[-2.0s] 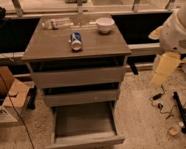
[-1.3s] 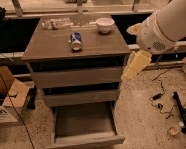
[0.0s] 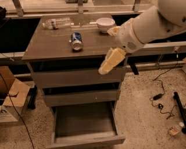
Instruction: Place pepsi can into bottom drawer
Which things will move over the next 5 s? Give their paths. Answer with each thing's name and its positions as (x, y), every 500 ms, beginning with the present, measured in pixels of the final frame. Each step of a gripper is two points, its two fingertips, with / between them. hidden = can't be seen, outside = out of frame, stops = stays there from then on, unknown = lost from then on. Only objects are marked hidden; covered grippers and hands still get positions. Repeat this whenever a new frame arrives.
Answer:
blue pepsi can: (76, 41) (76, 41) (76, 41) (76, 41) (76, 41) (76, 41) (76, 41) (76, 41) (75, 40) (74, 39) (70, 38)
robot gripper with yellow fingers: (101, 72)/(108, 32) (91, 62)/(98, 26) (83, 60)/(90, 26) (74, 58)/(83, 27) (71, 55)/(81, 28) (69, 53)/(80, 29) (68, 53)/(80, 30) (67, 52)/(80, 31) (67, 49)/(79, 33) (68, 46)/(77, 35) (66, 45)/(74, 33)

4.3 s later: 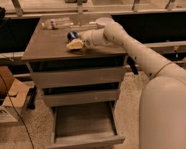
blue pepsi can: (74, 40) (71, 39) (67, 37) (67, 45) (67, 52) (72, 69) (75, 81) (78, 88) (85, 98) (90, 107) (93, 113)
robot gripper with yellow fingers: (68, 46)/(77, 34) (67, 45)/(75, 34) (65, 44)/(71, 31) (67, 52)/(71, 39) (69, 61)/(71, 46) (74, 77)/(77, 62) (77, 89)/(81, 75) (80, 94)/(84, 82) (86, 103)/(91, 92) (92, 112)/(97, 101) (95, 117)/(100, 108)

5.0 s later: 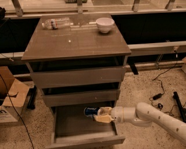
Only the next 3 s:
blue pepsi can: (93, 113) (91, 115) (89, 117) (88, 120) (89, 124) (89, 126) (88, 127)
robot gripper with yellow fingers: (95, 117)/(100, 108) (92, 119)/(97, 111) (89, 120)/(94, 114) (88, 122)/(92, 117) (89, 126)/(93, 120) (89, 128)/(93, 123) (88, 129)/(92, 124)

